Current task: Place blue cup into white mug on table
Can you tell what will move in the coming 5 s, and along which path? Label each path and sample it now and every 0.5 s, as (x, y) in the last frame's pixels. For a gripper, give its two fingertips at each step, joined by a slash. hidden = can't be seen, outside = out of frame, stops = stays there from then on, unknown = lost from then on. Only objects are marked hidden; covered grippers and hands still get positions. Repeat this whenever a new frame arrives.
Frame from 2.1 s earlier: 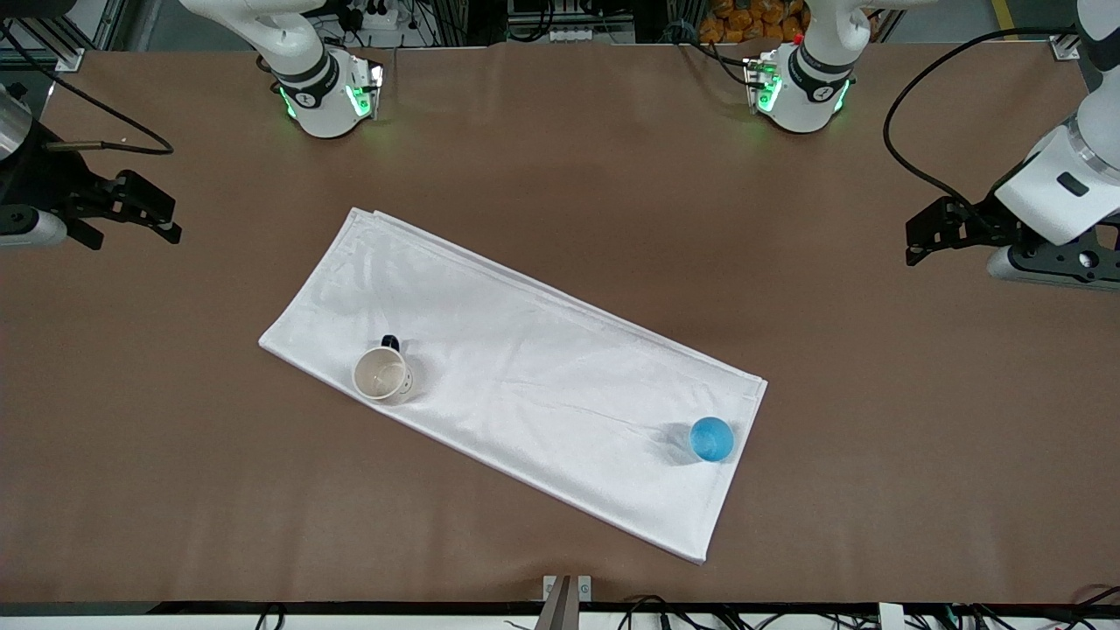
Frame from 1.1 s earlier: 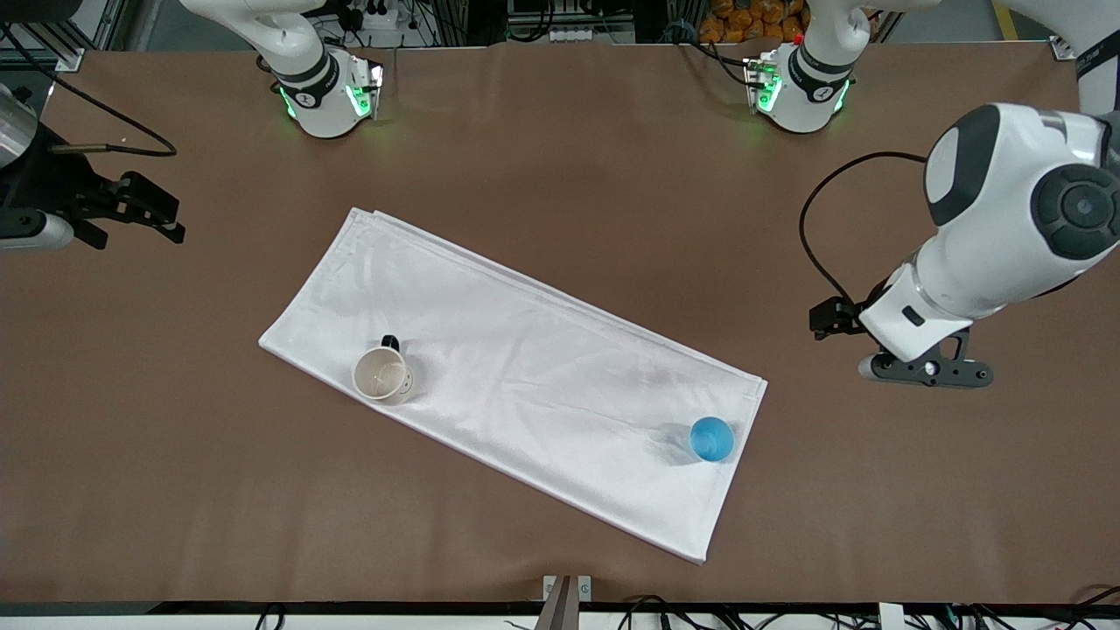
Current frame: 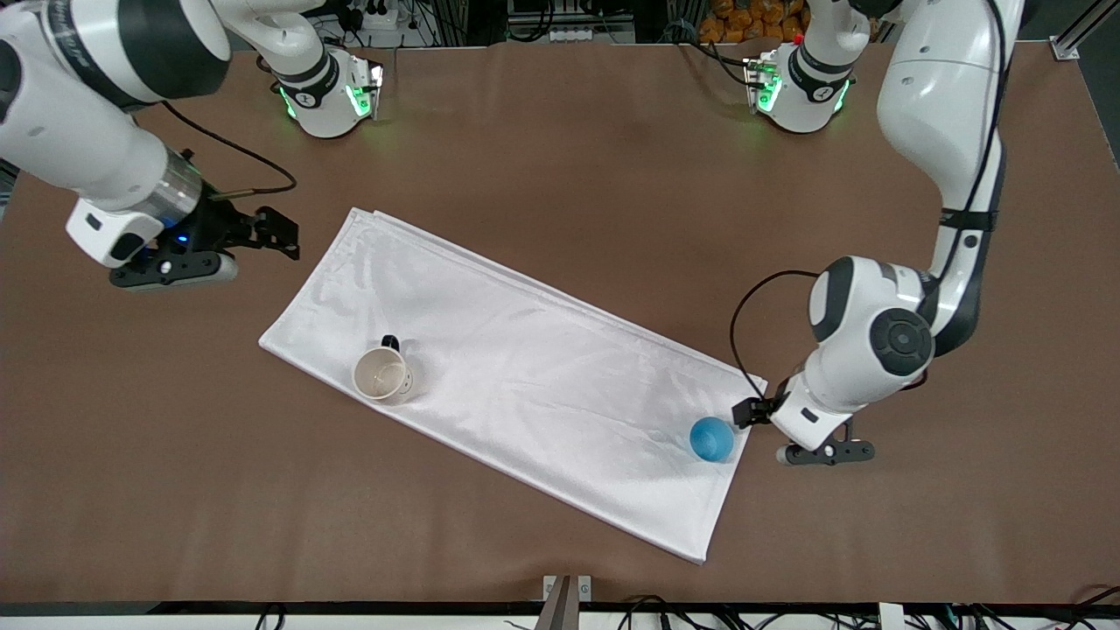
white mug: (383, 373) (383, 373) (383, 373) (383, 373) (383, 373) (394, 383) (486, 348) (598, 275) (640, 249) stops
blue cup: (711, 439) (711, 439) (711, 439) (717, 437) (747, 429) (762, 386) (771, 342) (791, 322) (791, 320) (783, 312) (764, 291)
robot's left gripper: (741, 424)/(791, 421) (706, 441)/(753, 435) (707, 450)/(748, 444) (725, 453)/(732, 452) (765, 433)/(767, 433) (779, 390)/(781, 390) (786, 341)/(788, 341) (811, 326)/(813, 326) (809, 325)/(812, 325) (807, 320)/(809, 320) (770, 287)/(773, 287)
robot's right gripper: (235, 263)/(295, 254) (291, 294)/(345, 288) (347, 315)/(397, 313) (366, 330)/(411, 326) (378, 341)/(400, 339) (389, 348)/(399, 348) (487, 310)/(497, 309) (594, 242)/(603, 240) (627, 219)/(636, 217) (625, 227)/(636, 224) (625, 214)/(668, 206)

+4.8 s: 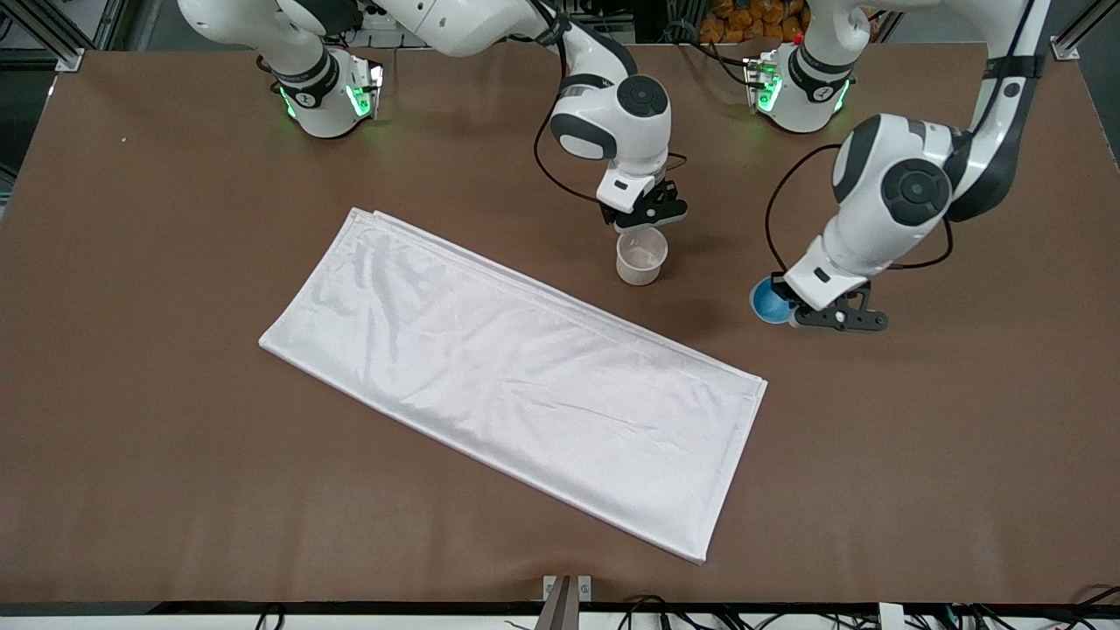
blue cup: (773, 301) (749, 277) (698, 254) (657, 238) (649, 247) stops
robot's left gripper: (791, 304)/(793, 304) (767, 280)/(769, 280) (729, 264)/(732, 264) (677, 236)/(679, 236) (666, 242)/(668, 241) (646, 260)/(671, 257) (725, 324)/(779, 319) (774, 338)/(830, 335) (850, 287)/(915, 290) (902, 243)/(973, 248) (947, 208)/(1025, 218)
robot's right gripper: (622, 227)/(652, 220) (619, 177)/(668, 170) (521, 161)/(583, 159) (308, 182)/(384, 185) (230, 209)/(308, 211) (178, 212)/(257, 213) (139, 210)/(213, 209) (105, 214)/(182, 207) (106, 225)/(181, 215) (108, 221)/(183, 209) (116, 215)/(190, 203)

